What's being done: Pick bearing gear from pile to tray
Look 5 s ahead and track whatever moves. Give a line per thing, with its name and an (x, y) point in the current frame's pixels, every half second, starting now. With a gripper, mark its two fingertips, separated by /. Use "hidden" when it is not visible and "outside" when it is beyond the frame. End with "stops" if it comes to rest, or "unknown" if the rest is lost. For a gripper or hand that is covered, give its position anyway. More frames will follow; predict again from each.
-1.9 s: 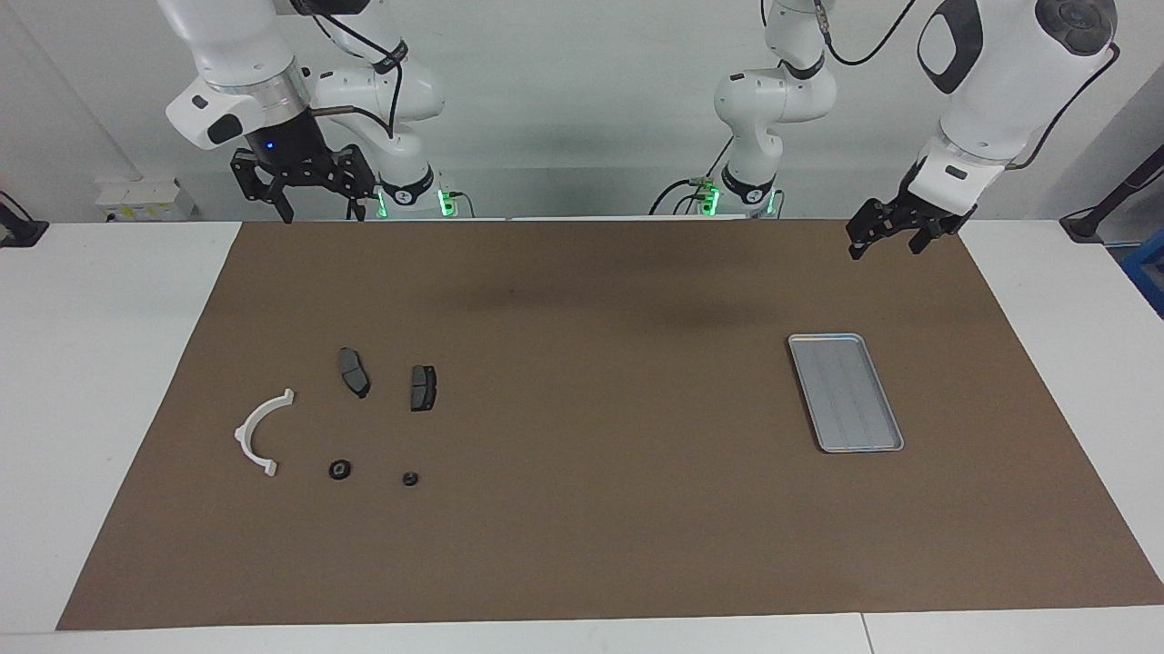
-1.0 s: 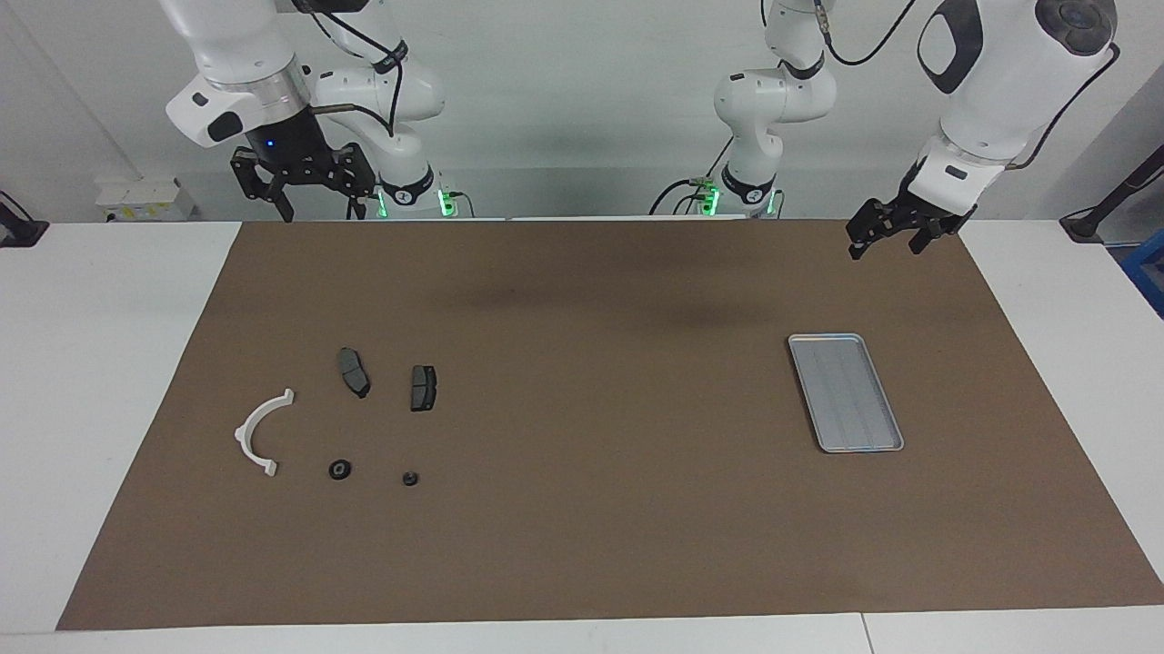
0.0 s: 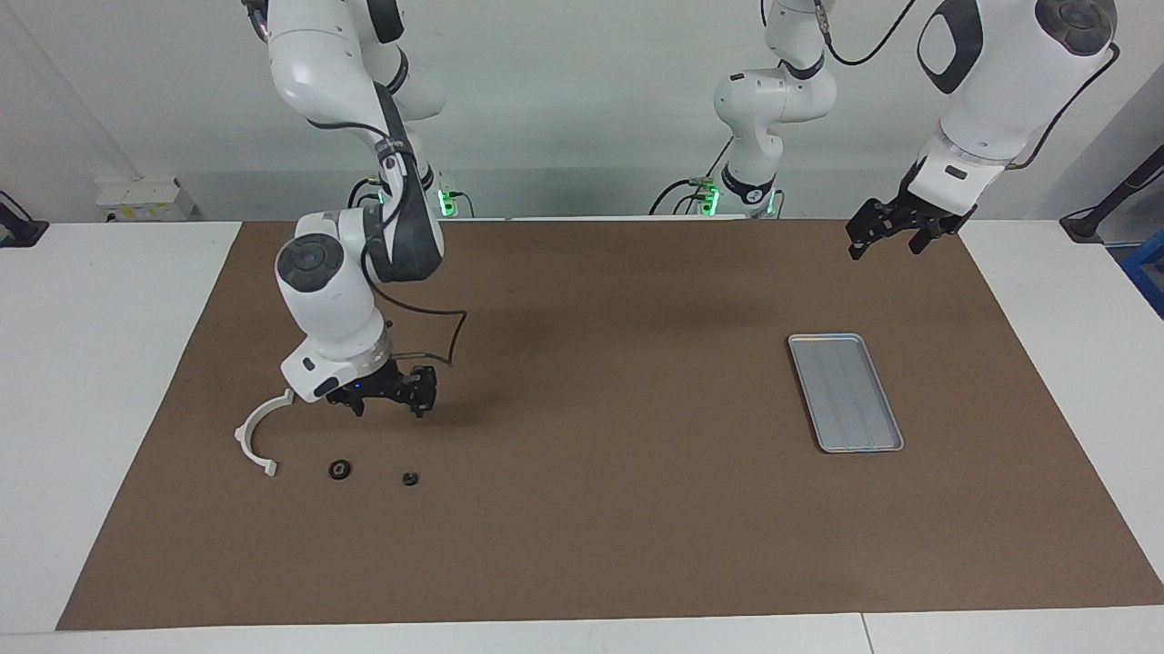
small black bearing gear: (411, 478) (411, 478) (411, 478) (411, 478) (411, 478) (409, 460) (436, 409) (565, 350) (665, 339) (659, 385) (652, 387)
robot's right gripper: (363, 414)/(418, 415) (375, 464)/(428, 470) (385, 474)/(437, 484) (386, 473)/(429, 482) (400, 477)/(414, 480) (397, 468)/(410, 472) (435, 387)/(449, 390) (611, 314)/(623, 320) (663, 353)/(674, 360) (654, 384)/(664, 390) (635, 379)/(657, 394)

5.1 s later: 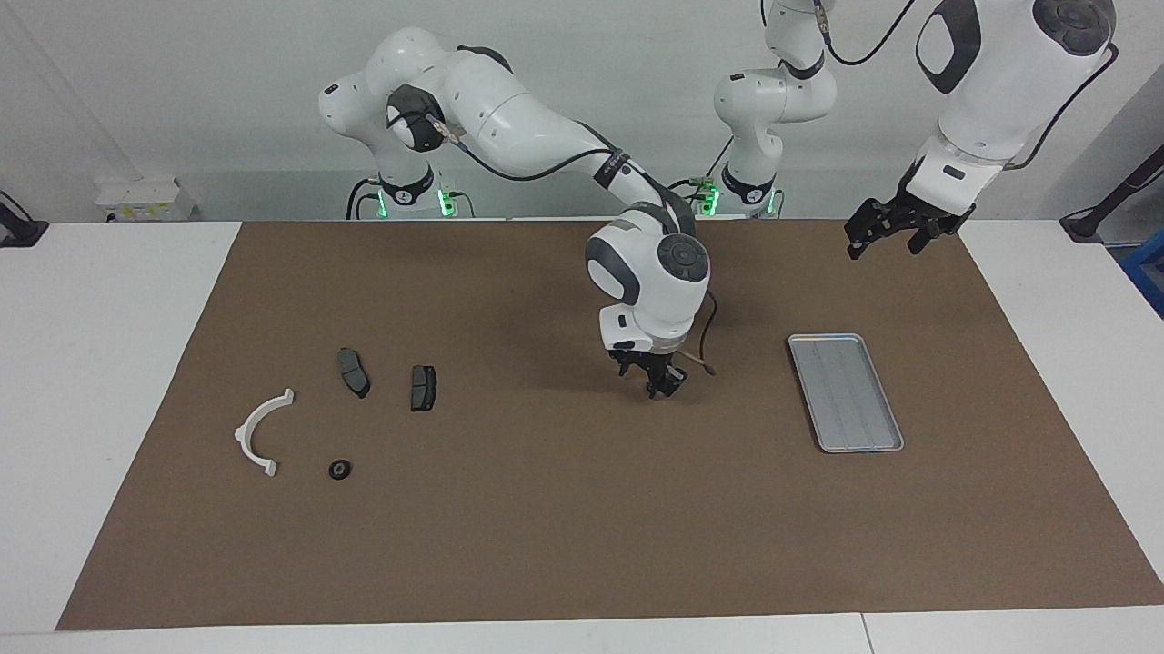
small black bearing gear: (651, 387) (651, 387) (651, 387) (651, 387) (651, 387) (651, 387) (651, 387) (673, 381) (822, 359) (839, 362) (833, 363)
larger black bearing gear: (340, 469) (340, 469) (340, 469) (340, 469) (340, 469) (340, 469) (340, 469) (340, 469) (440, 378) (600, 339) (640, 379)
robot's left gripper: (857, 255)/(913, 248) (811, 289)/(862, 275) (657, 381)/(700, 361) (645, 400)/(685, 379) (634, 394)/(663, 379) (638, 396)/(663, 382) (646, 392)/(656, 387) (713, 376)/(723, 371) (831, 358)/(843, 356) stops
robot's right gripper: (624, 376)/(651, 395) (475, 388)/(531, 407) (321, 454)/(380, 457) (309, 466)/(365, 467) (310, 474)/(364, 476) (316, 469)/(361, 471) (332, 467)/(352, 468) (331, 461)/(350, 462) (434, 360)/(456, 364) (605, 329)/(623, 337) (632, 375)/(647, 384)

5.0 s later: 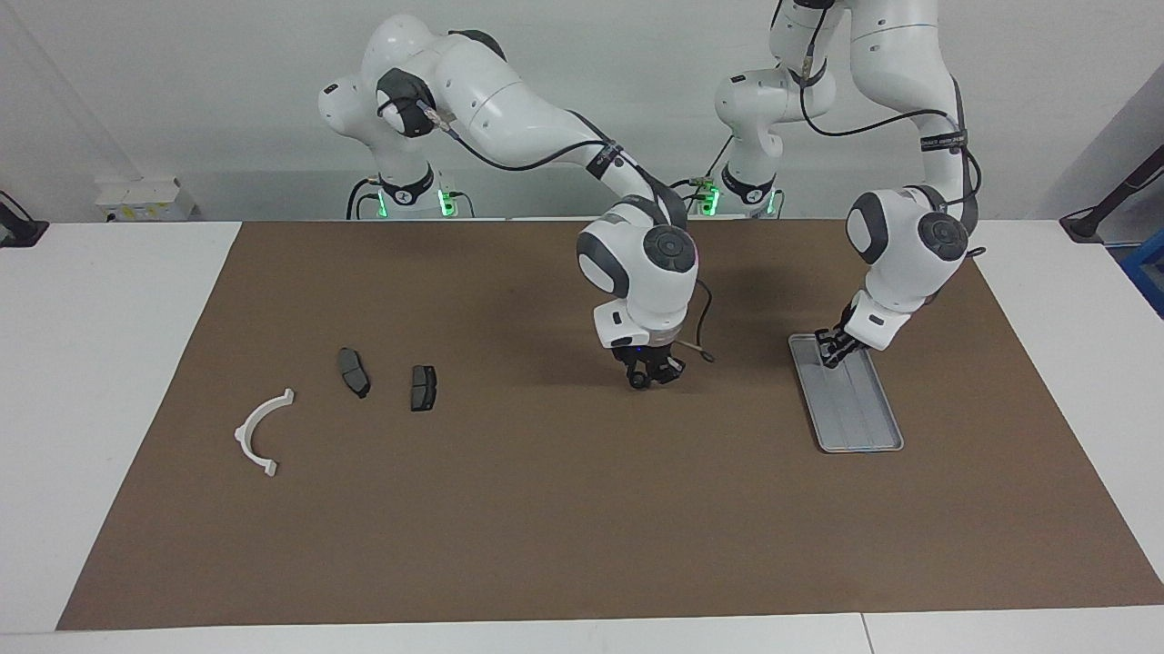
larger black bearing gear: (640, 380) (637, 387) (637, 387) (637, 387) (637, 387) (637, 387) (637, 387) (656, 388) (734, 387) (819, 387) (841, 393)
robot's left gripper: (828, 359)/(842, 357) (823, 360)/(864, 353) (801, 371)/(844, 358) (778, 386)/(819, 368) (669, 414)/(708, 393) (618, 403)/(658, 382) (626, 403)/(658, 386) (649, 397)/(663, 388) (778, 392)/(792, 385) (838, 395)/(853, 390) (844, 403)/(858, 398)
robot's right gripper: (632, 375)/(647, 384) (631, 383)/(646, 392) (596, 376)/(640, 402) (453, 387)/(512, 400) (384, 405)/(445, 413) (317, 408)/(384, 398) (265, 279)/(337, 270) (254, 218)/(324, 211) stops

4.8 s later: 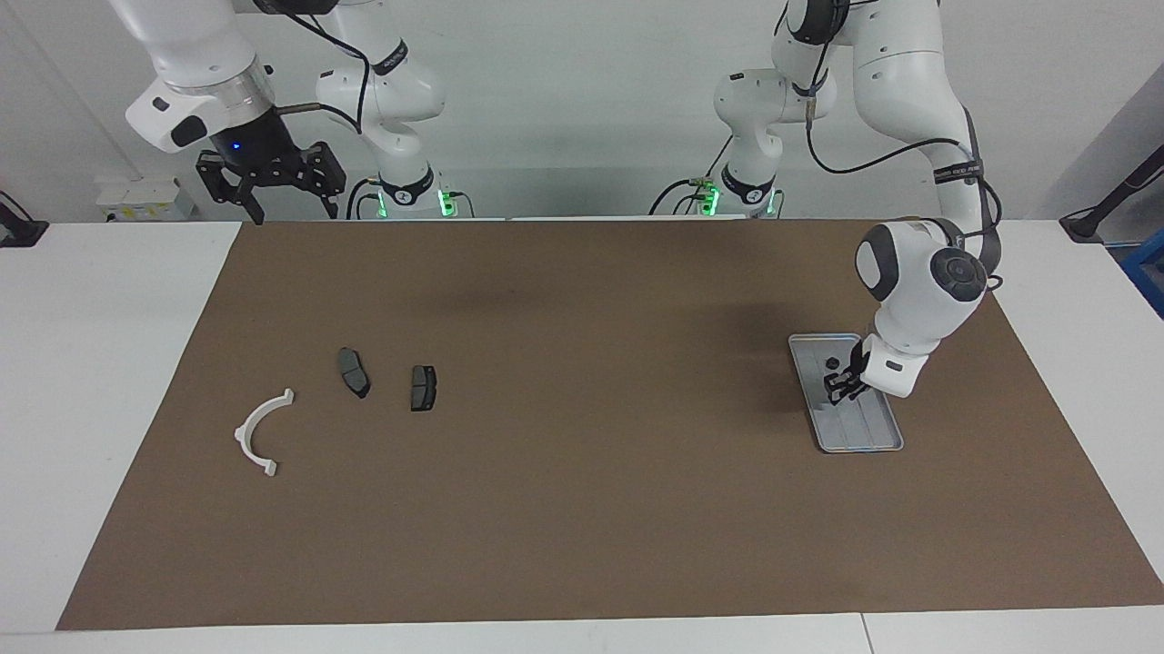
robot's left gripper: (837, 401)/(852, 396) (847, 404)/(862, 399) (840, 408)/(869, 399) (896, 338)/(944, 322) (919, 299)/(967, 282) (924, 252)/(973, 236) (921, 253)/(971, 237) (920, 256)/(971, 240) (889, 272)/(943, 259) stops

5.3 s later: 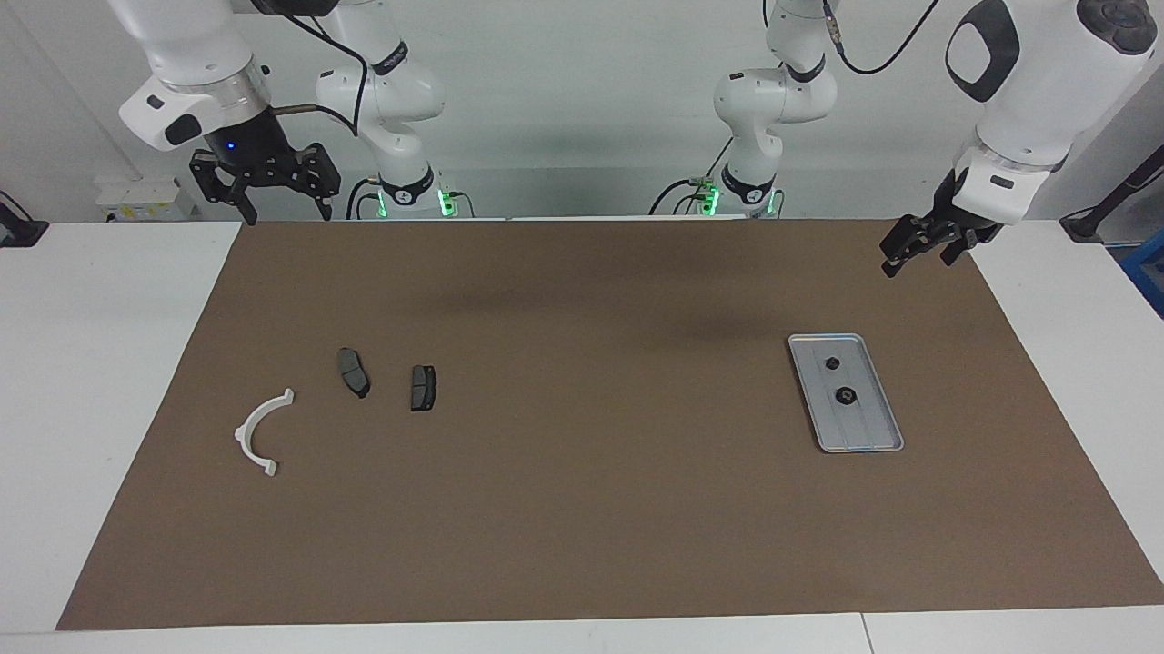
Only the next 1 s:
robot's left gripper: (893, 272)/(948, 259) (895, 271)/(949, 258) (902, 246)/(958, 234)

